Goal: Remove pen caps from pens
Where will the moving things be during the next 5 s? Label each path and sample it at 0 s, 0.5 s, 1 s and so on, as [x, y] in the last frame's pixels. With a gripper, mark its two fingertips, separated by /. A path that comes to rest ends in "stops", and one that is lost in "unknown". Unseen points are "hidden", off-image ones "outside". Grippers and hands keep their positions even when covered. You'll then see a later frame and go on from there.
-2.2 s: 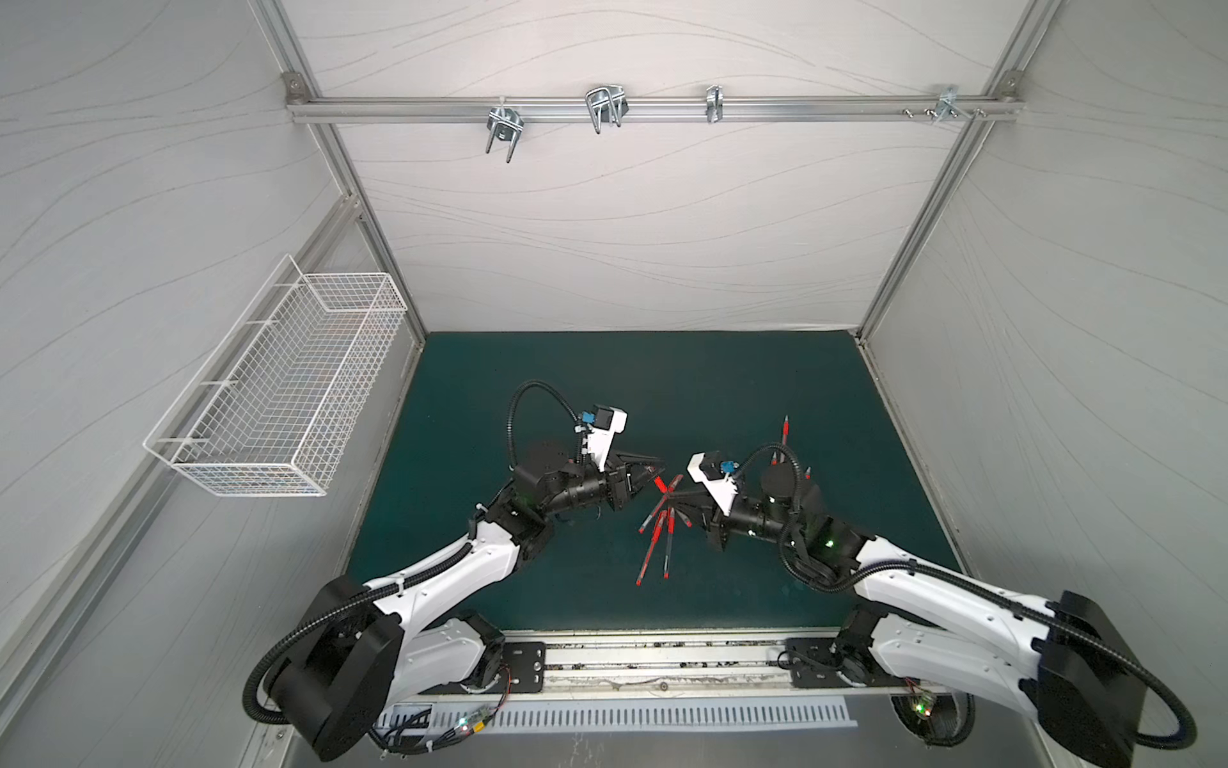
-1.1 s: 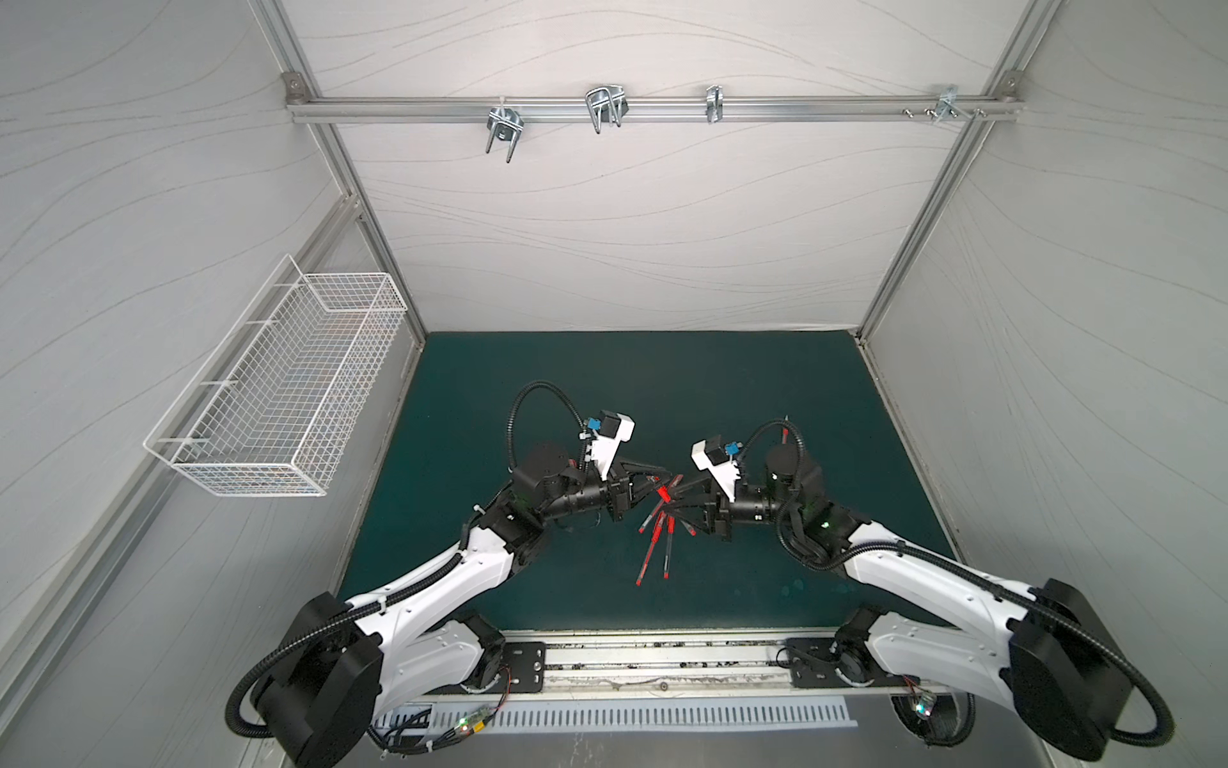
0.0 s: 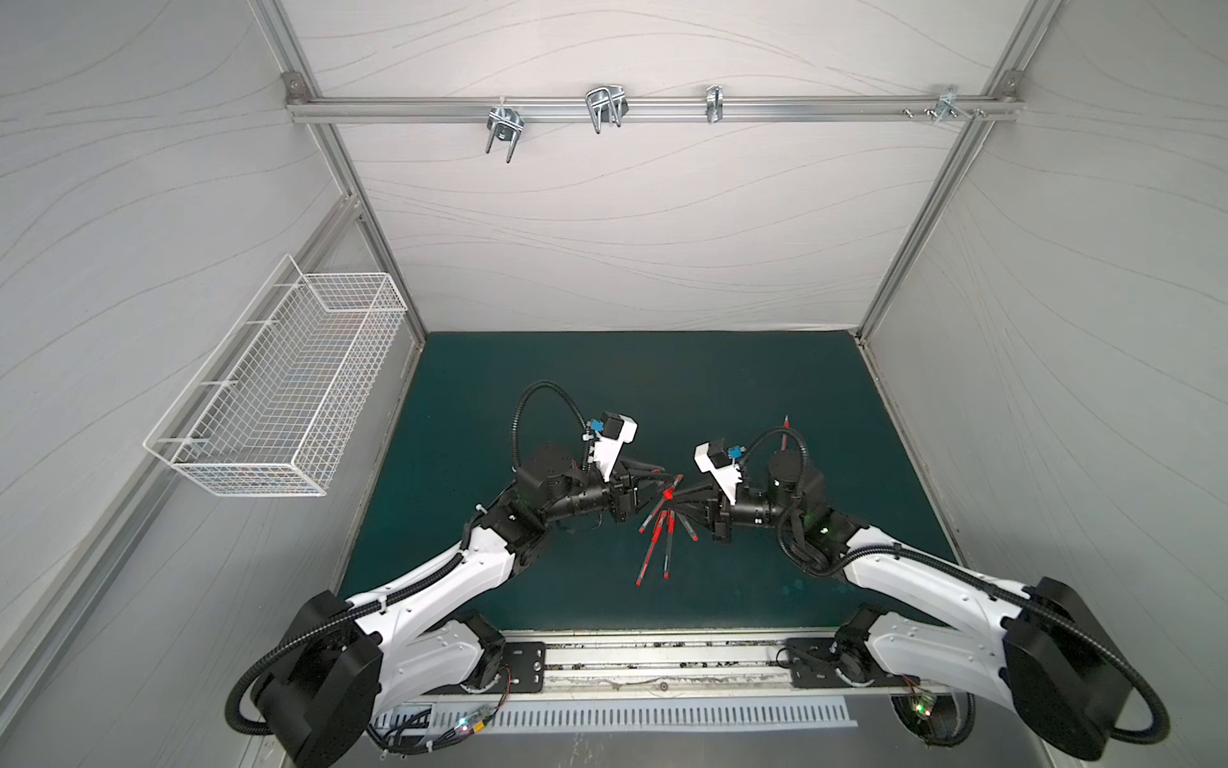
red pen: [675, 511] [675, 511] [672, 505] [668, 507] [667, 506] [670, 506] [688, 510] [701, 503] [750, 472] [760, 482] [756, 486]
red pen cap: [658, 480] [658, 480] [650, 476] [649, 476] [646, 476] [644, 473] [637, 460] [631, 459] hidden hidden hidden
left gripper: [672, 470]/[666, 480] [673, 470]/[668, 478] [664, 470]/[660, 476] [660, 470]/[657, 476] [657, 470]/[654, 476] [652, 467]/[649, 473] [643, 451]/[641, 458] [630, 453]/[627, 460] [602, 470]/[599, 474] stops
right gripper: [670, 503]/[672, 509] [670, 503]/[672, 509] [664, 497]/[666, 505] [662, 499]/[664, 507] [660, 499]/[662, 506] [662, 498]/[664, 505] [680, 500]/[682, 506] [695, 494]/[698, 501] [746, 480]/[752, 484] stops

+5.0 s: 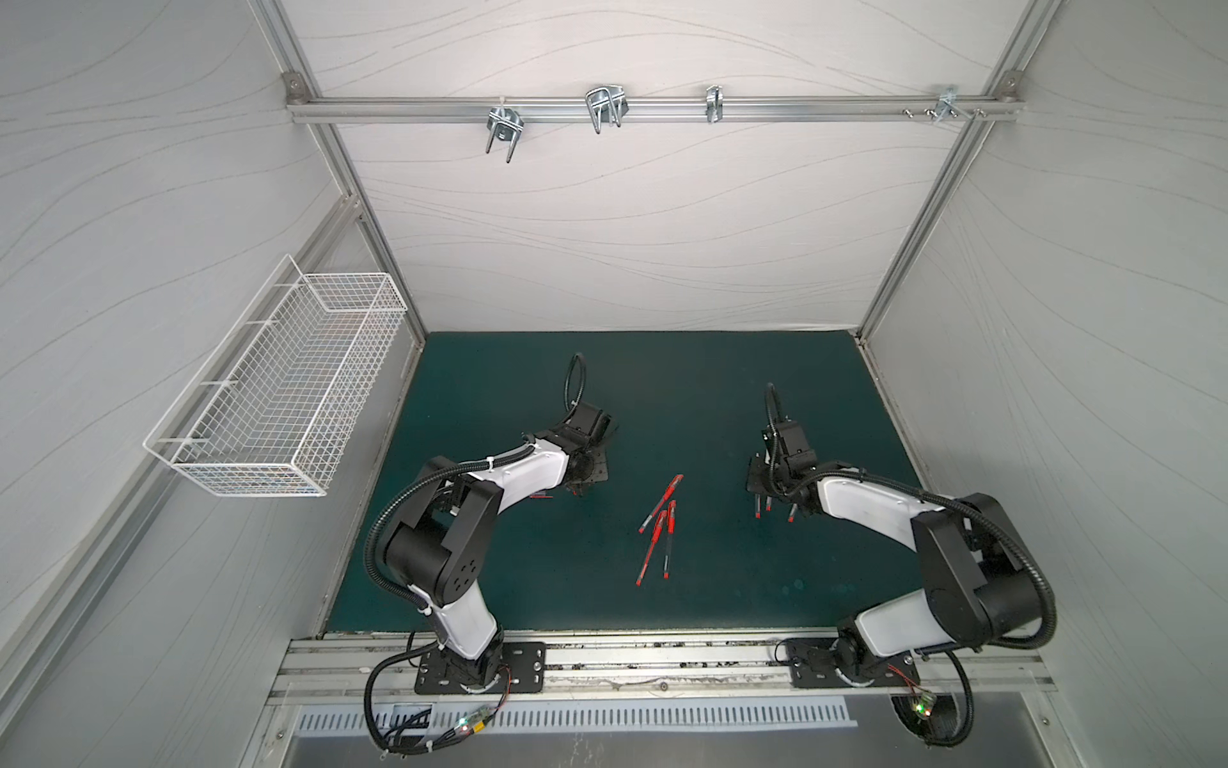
red pen: [670, 541] [670, 541] [670, 541] [670, 541] [670, 541] [670, 541] [673, 540] [689, 532] [711, 496] [702, 483] [687, 487]
red pen cap: [673, 509] [673, 509] [673, 509] [673, 509] [673, 509] hidden hidden hidden [710, 455] [695, 449] [678, 452]
left gripper: [602, 476]/[597, 480] [602, 476]/[589, 481] [612, 478]/[597, 484] [618, 463]/[608, 495] [618, 499]/[602, 530] [615, 502]/[599, 534] [612, 505]/[597, 538] [610, 507]/[597, 538] [632, 465]/[620, 496] [652, 460]/[640, 487] [661, 463]/[648, 487]
right gripper: [750, 486]/[758, 488] [750, 482]/[765, 486] [750, 463]/[756, 492] [750, 453]/[764, 488] [685, 532]/[697, 561] [670, 540]/[685, 557] [662, 546]/[679, 552] [684, 537]/[695, 540] [707, 499]/[715, 502] [699, 482]/[703, 488] [685, 484]/[687, 491]

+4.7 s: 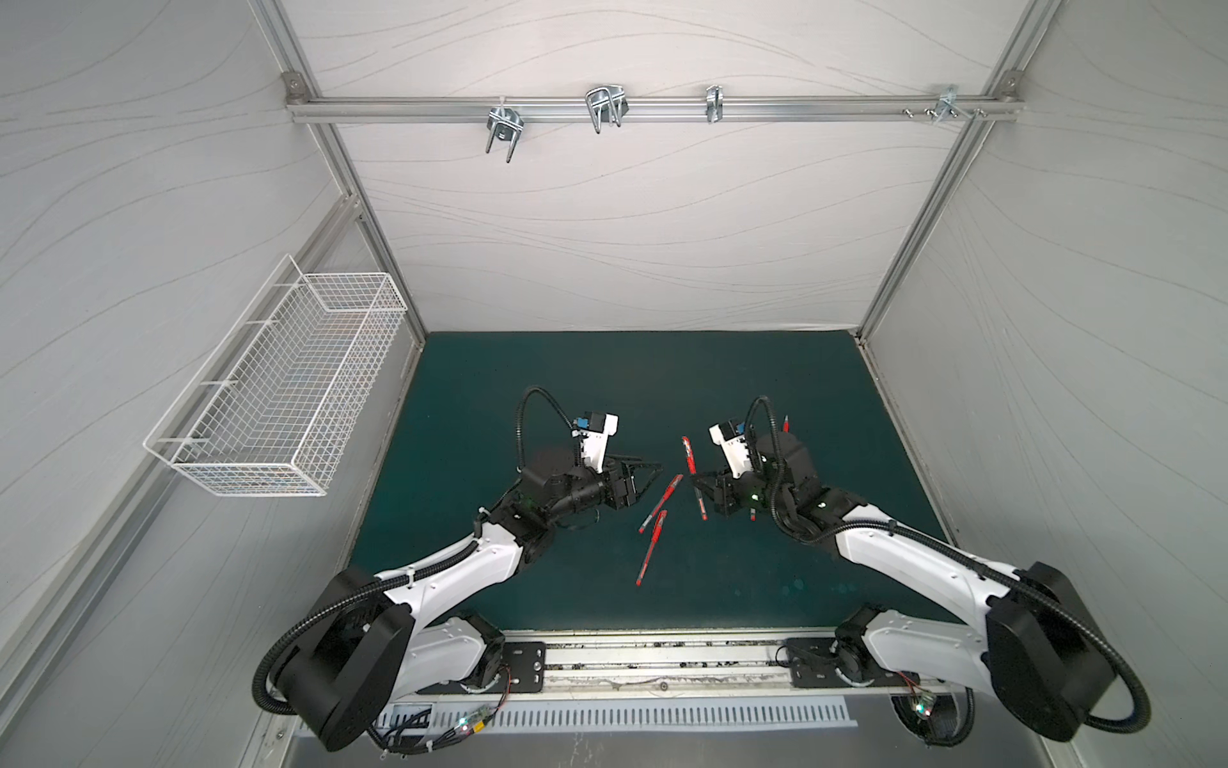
red pen: [695, 480] [683, 491] [671, 502] [663, 507] stops
red pen cap: [687, 445] [672, 457] [657, 468] [648, 473] [646, 470] [645, 467] [646, 465] [644, 472] [639, 472] [632, 470] [629, 471]
right gripper: [693, 478]/[695, 486] [680, 488]/[682, 495] [668, 497]/[670, 503] [659, 502]/[661, 508] [656, 499]/[658, 505] stops

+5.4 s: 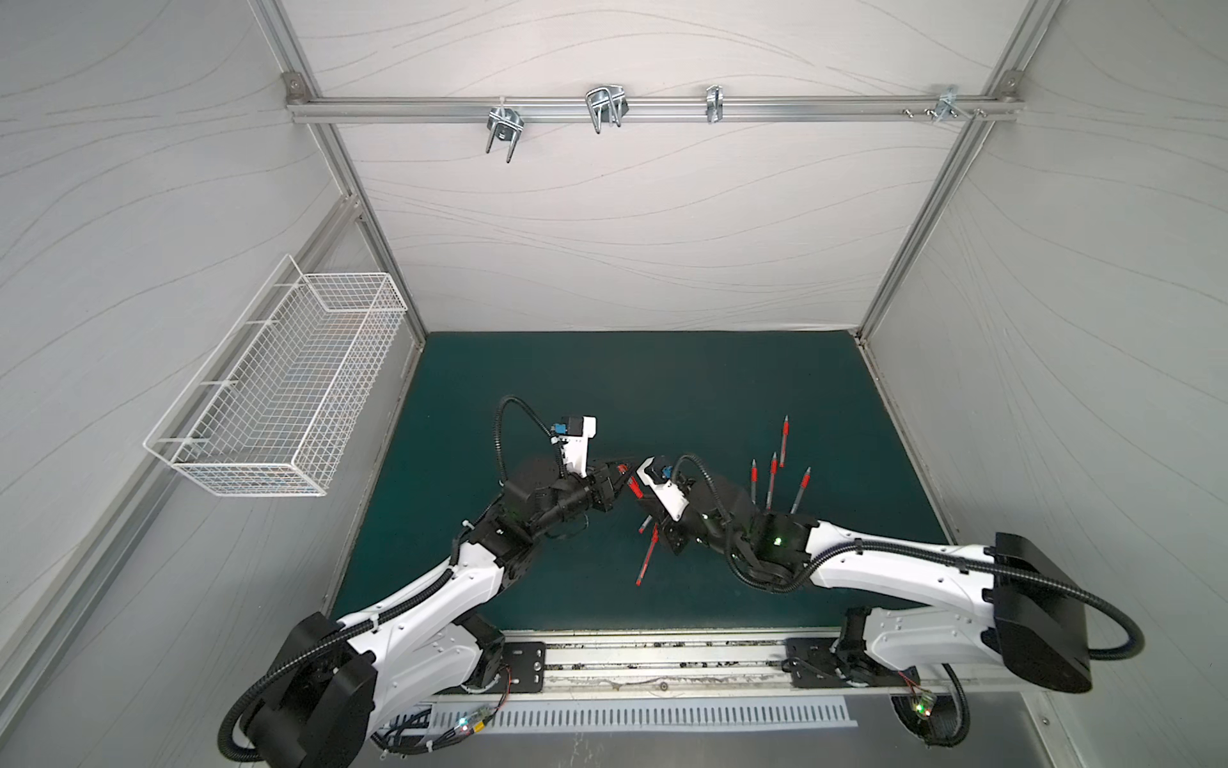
red pen: [649, 505] [646, 505] [640, 505] [639, 505] [633, 502] [668, 512] [686, 501] [732, 474] [734, 482] stops
red pen cap: [624, 472] [619, 472] [615, 472] [612, 474] [604, 471] [597, 459] [591, 461] hidden hidden hidden hidden
left gripper: [633, 463]/[629, 472] [628, 463]/[624, 472] [623, 464]/[619, 472] [620, 465]/[618, 474] [611, 463]/[609, 471] [601, 446]/[599, 456] [591, 455]/[588, 463] [577, 479]/[572, 483] [563, 482]/[557, 486] [553, 484]/[546, 488] [554, 484]/[542, 489]
right gripper: [643, 499]/[647, 507] [639, 499]/[642, 507] [636, 499]/[638, 507] [634, 499]/[636, 507] [629, 498]/[632, 505] [662, 508]/[665, 514] [681, 497]/[683, 505] [729, 479]/[734, 484] [732, 488]/[739, 490] stops

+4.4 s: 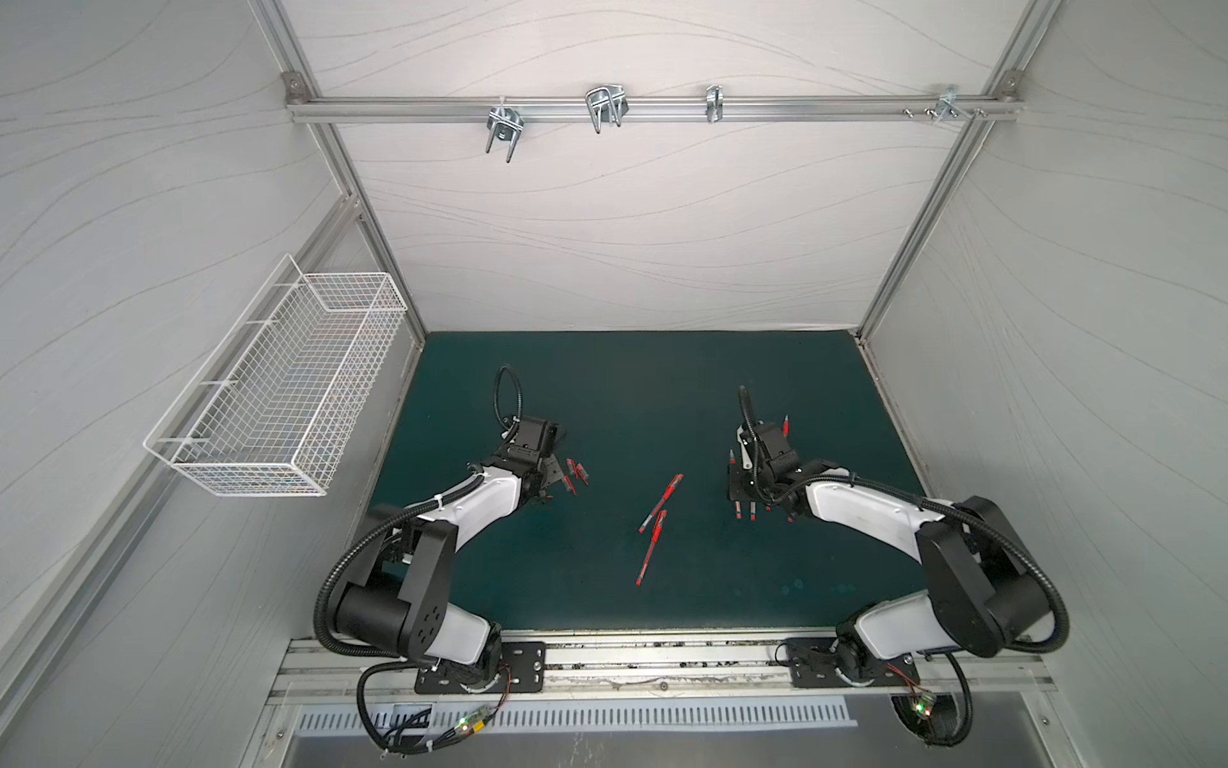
red pen: [660, 503] [660, 503] [660, 503] [660, 503] [660, 503] [660, 503] [660, 503] [658, 501] [651, 495] [645, 490] [642, 481]
left gripper: [553, 484]/[547, 488] [554, 484]/[543, 489] [564, 475]/[550, 489] [601, 464]/[593, 492] [660, 492]/[642, 508] [669, 498]/[649, 510] [666, 501]/[652, 507] [662, 501]/[654, 503] [656, 496]/[649, 498] [651, 492]/[643, 493] [648, 478]/[641, 485]
right gripper: [731, 490]/[739, 492] [730, 490]/[740, 493] [734, 479]/[744, 493] [738, 467]/[742, 492] [721, 468]/[719, 485] [723, 463]/[726, 480] [723, 463]/[727, 480] [723, 463]/[727, 480] [722, 464]/[725, 481] [722, 464]/[724, 482] [698, 477]/[697, 489]

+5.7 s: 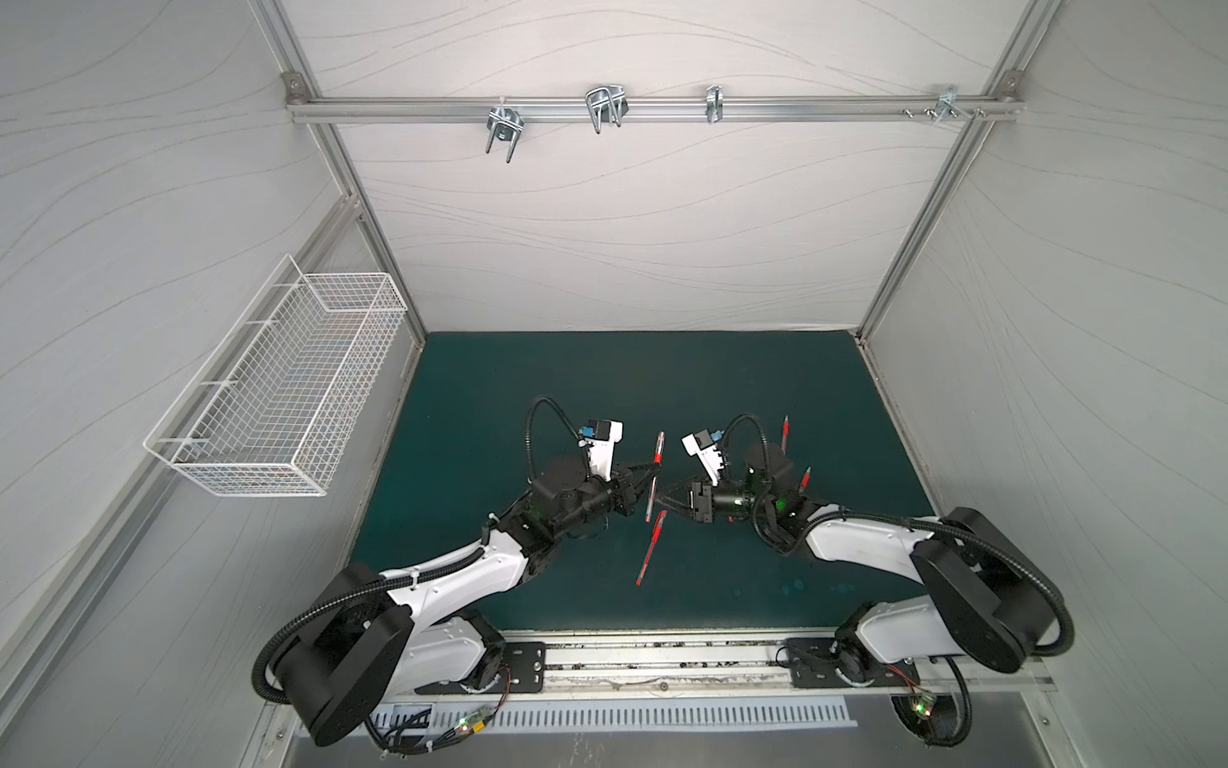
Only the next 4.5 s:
red pen: [654, 476] [654, 476] [653, 476] [654, 478] [660, 477] [668, 475] [668, 485] [660, 495] [652, 502] [650, 505]
right gripper: [658, 486]/[656, 501] [657, 488]/[655, 501] [655, 490]/[653, 501] [653, 493]/[652, 501] [654, 492]/[654, 499] [663, 491]/[663, 498] [665, 499]/[665, 507] [659, 508]/[659, 516] [652, 516]/[652, 524] [650, 520]/[650, 528]

